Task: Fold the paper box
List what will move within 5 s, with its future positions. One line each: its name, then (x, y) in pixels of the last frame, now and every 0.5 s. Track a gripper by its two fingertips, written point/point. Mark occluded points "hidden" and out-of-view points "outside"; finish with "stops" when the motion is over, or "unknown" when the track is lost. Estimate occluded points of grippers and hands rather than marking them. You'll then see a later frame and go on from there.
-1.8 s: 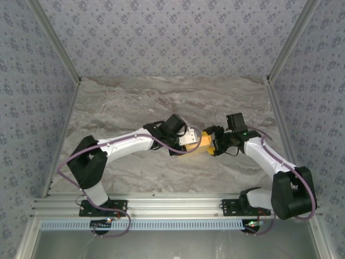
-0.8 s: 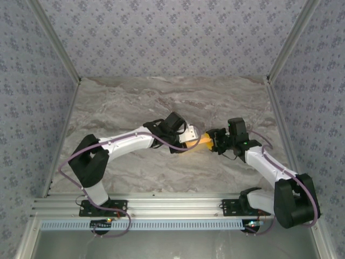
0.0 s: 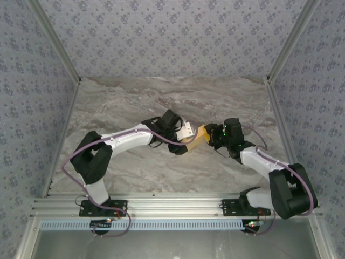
robot's left gripper: (182, 140)/(186, 150) (181, 138)/(188, 152) (176, 124)/(186, 134) (176, 126)/(187, 138) (173, 132)/(184, 145) (178, 135)/(188, 148) (172, 140)/(182, 155) (177, 138)/(186, 152) (178, 138)/(183, 147) (180, 140)/(183, 147) (181, 142)/(183, 148)
robot's right gripper: (204, 129)/(205, 135) (204, 128)/(205, 134) (203, 128)/(204, 134) (204, 127)/(209, 139) (204, 122)/(214, 137) (199, 122)/(209, 136) (203, 113)/(216, 118) (198, 136)/(201, 120) (193, 146)/(190, 129) (193, 144)/(188, 128) (193, 141)/(190, 131)

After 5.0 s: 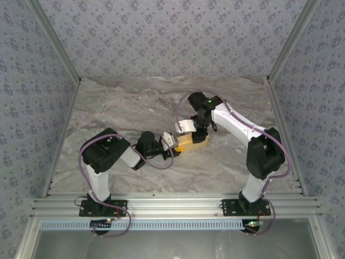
yellow paper box: (192, 142) (193, 143) (193, 148) (193, 151) (193, 151) (191, 149) (190, 147) stops
robot's left gripper: (181, 142)/(183, 148) (181, 142)/(184, 149) (182, 145)/(184, 152) (183, 148)/(184, 155) (182, 148)/(183, 155) (174, 137)/(178, 148) (170, 132)/(179, 142) (174, 132)/(184, 141) (167, 131)/(180, 142) (164, 132)/(172, 137) (170, 131)/(176, 137)
robot's right gripper: (193, 141)/(190, 131) (194, 140)/(192, 132) (195, 150)/(192, 137) (206, 159)/(204, 142) (207, 155)/(206, 145) (205, 152)/(205, 145) (202, 154)/(204, 147) stops

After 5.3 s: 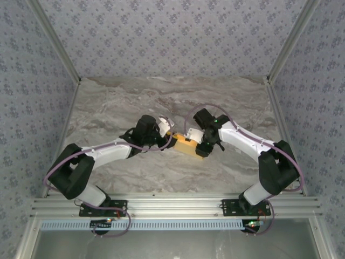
robot's left gripper: (173, 134)/(177, 139) (175, 135)/(176, 136) (173, 133)/(177, 137) (170, 132)/(174, 136) (173, 134)/(174, 135) (173, 135)/(173, 135) (171, 135)/(171, 135) (174, 132)/(174, 132) (163, 133)/(171, 140) (166, 128)/(174, 134) (165, 126)/(174, 132)

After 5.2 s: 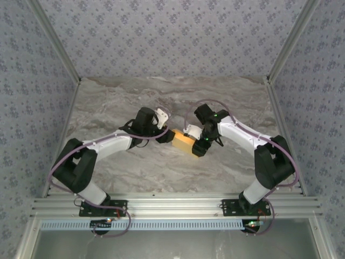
robot's left gripper: (167, 128)/(174, 134) (173, 128)/(173, 128) (172, 129)/(172, 129) (170, 130)/(170, 131) (171, 130)/(171, 130) (170, 130)/(170, 130) (168, 130)/(168, 130) (169, 129)/(169, 129) (169, 130)/(169, 130) stops

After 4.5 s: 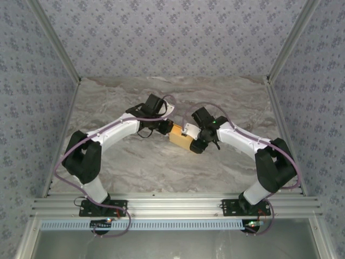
yellow paper box: (184, 138) (184, 138) (185, 139) (187, 139) (188, 140) (188, 141) (188, 142) (190, 142) (192, 142) stops
robot's left gripper: (171, 129)/(171, 129) (171, 128)/(171, 128) (171, 128)/(171, 128) (173, 128)/(173, 128) (173, 129)/(173, 129) (174, 129)/(174, 129) (176, 129)/(176, 129) (177, 129)/(177, 129) (179, 129)/(179, 129) (181, 128)/(182, 130) (176, 131)/(179, 134)
robot's right gripper: (193, 149)/(198, 140) (192, 150)/(197, 140) (194, 145)/(202, 134) (200, 131)/(210, 125) (196, 134)/(205, 128) (192, 131)/(201, 130) (190, 133)/(199, 131) (189, 132)/(200, 129) (189, 139)/(199, 134) (191, 147)/(199, 141) (193, 148)/(200, 141)

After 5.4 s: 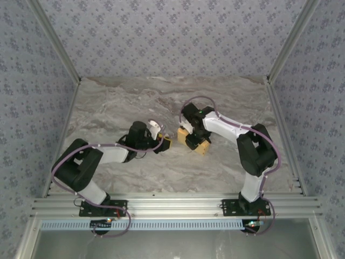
yellow paper box: (194, 141) (194, 137) (192, 138) (191, 139) (191, 139) (191, 139) (192, 138) (192, 138) (191, 139) (184, 143) (180, 146)
robot's left gripper: (168, 139)/(171, 142) (165, 123)/(172, 125) (160, 124)/(167, 125) (161, 125)/(168, 126) (171, 123)/(178, 124) (174, 128)/(180, 129) (175, 126)/(181, 128) (175, 126)/(181, 128) (175, 126)/(182, 127) (147, 119)/(160, 116) (110, 114)/(130, 112)
robot's right gripper: (193, 146)/(201, 140) (194, 142)/(201, 133) (191, 145)/(197, 139) (185, 144)/(194, 135) (197, 140)/(209, 132) (200, 142)/(211, 135) (199, 137)/(210, 131) (198, 137)/(209, 131) (190, 139)/(200, 129) (188, 147)/(190, 136) (184, 149)/(189, 128)

